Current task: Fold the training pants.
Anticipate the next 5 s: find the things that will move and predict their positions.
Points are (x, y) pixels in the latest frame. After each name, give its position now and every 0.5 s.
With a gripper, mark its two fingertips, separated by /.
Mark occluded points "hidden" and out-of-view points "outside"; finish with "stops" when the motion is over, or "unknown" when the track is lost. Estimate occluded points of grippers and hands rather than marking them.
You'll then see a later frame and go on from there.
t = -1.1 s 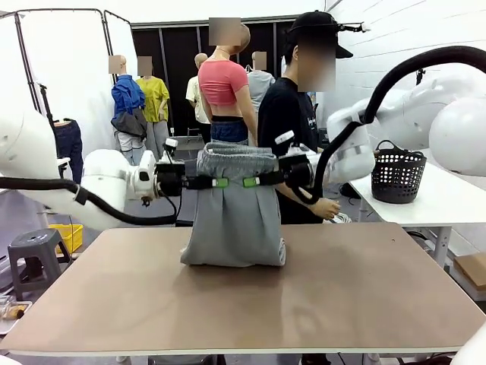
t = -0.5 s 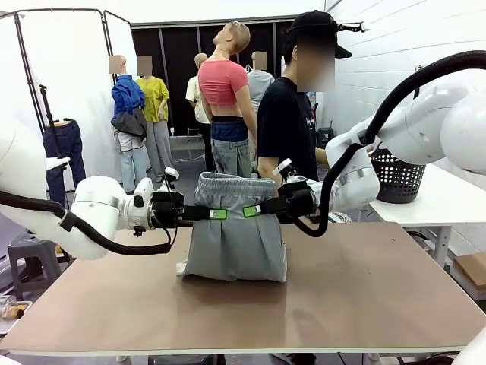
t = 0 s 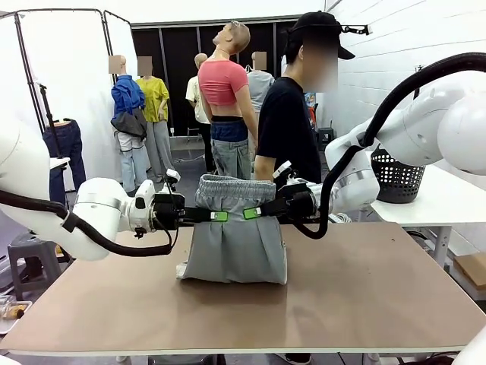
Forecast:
gray training pants: (235, 232) (235, 250) (235, 256) (235, 257) (235, 259) (235, 260) (235, 263) (235, 265) stops
robot's left gripper: (228, 218)/(228, 218) (229, 235)/(230, 236) (231, 238)/(231, 240) (232, 239)/(232, 240) (234, 230)/(234, 231) (237, 240)/(237, 242) (235, 248)/(234, 250) (236, 253)/(236, 254) (230, 254)/(228, 258) (221, 247)/(214, 259) (209, 222)/(197, 238)
robot's right gripper: (243, 216)/(244, 215) (245, 232)/(246, 231) (245, 236)/(245, 234) (244, 237)/(244, 235) (246, 228)/(246, 226) (249, 239)/(249, 237) (248, 246)/(247, 243) (248, 249)/(248, 246) (255, 252)/(253, 247) (273, 253)/(267, 238) (284, 245)/(273, 227)

